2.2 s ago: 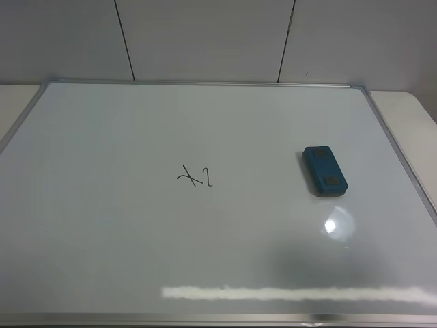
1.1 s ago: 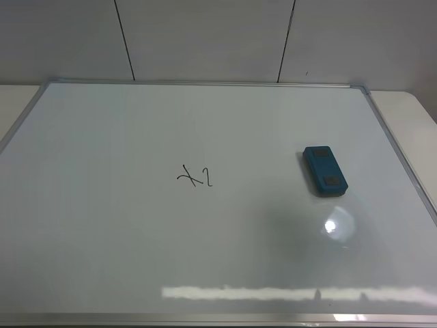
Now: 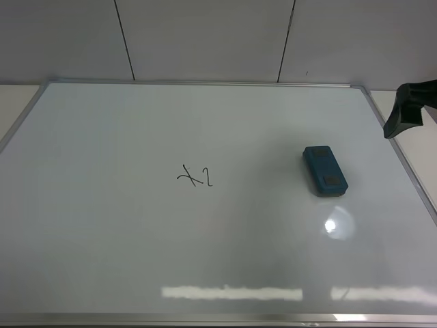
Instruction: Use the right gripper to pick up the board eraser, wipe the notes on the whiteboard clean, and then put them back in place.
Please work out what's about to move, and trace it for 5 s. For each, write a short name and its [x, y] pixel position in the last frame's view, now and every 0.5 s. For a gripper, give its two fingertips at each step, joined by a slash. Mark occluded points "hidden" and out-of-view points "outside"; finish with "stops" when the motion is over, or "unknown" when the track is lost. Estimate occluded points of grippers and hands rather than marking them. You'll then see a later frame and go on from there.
blue board eraser: [325, 171] [325, 171] [325, 171] [325, 171] [325, 171] [325, 171] [328, 172] [331, 172] [293, 144] [230, 135] [200, 159]
black robot gripper: [386, 137]/[436, 137] [345, 142]/[406, 141] [309, 154]/[363, 155] [303, 172]/[353, 170] [303, 172]/[353, 169] [302, 174]/[351, 172] [313, 180]/[343, 176] [316, 181]/[346, 176] [279, 154]/[308, 144] [221, 145]/[246, 133] [193, 175]/[214, 156]

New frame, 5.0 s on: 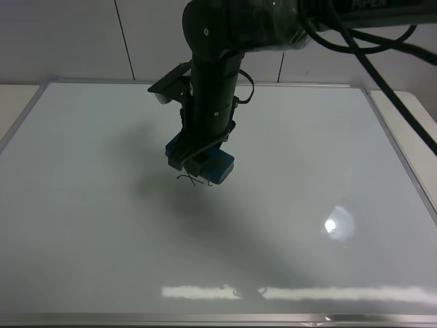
blue board eraser: [200, 159] [201, 187] [198, 187] [209, 179] [227, 166] [203, 162] [160, 183] [163, 170] [177, 148] [197, 131] [243, 127]
black robot gripper: [193, 175]/[214, 156] [195, 204]/[216, 184] [193, 205]/[214, 184] [201, 194]/[223, 177] [218, 180]/[240, 164] [196, 178]/[217, 161] [152, 203]/[174, 182] [155, 189]/[177, 169] [169, 166]/[190, 147] [190, 148]/[210, 129] [239, 145]/[254, 124]

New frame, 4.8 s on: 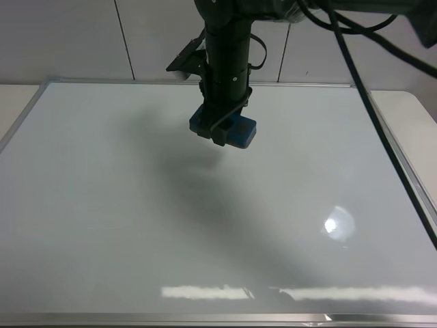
blue board eraser: [223, 126] [284, 128] [303, 135] [303, 141] [298, 151] [294, 154] stops
black robot gripper: [220, 145]/[234, 124] [279, 146]/[295, 126] [295, 152]/[314, 133] [294, 154]/[316, 134] [286, 159]/[314, 138] [282, 161]/[315, 136] [282, 148]/[316, 125] [330, 99]/[384, 80] outside outside outside

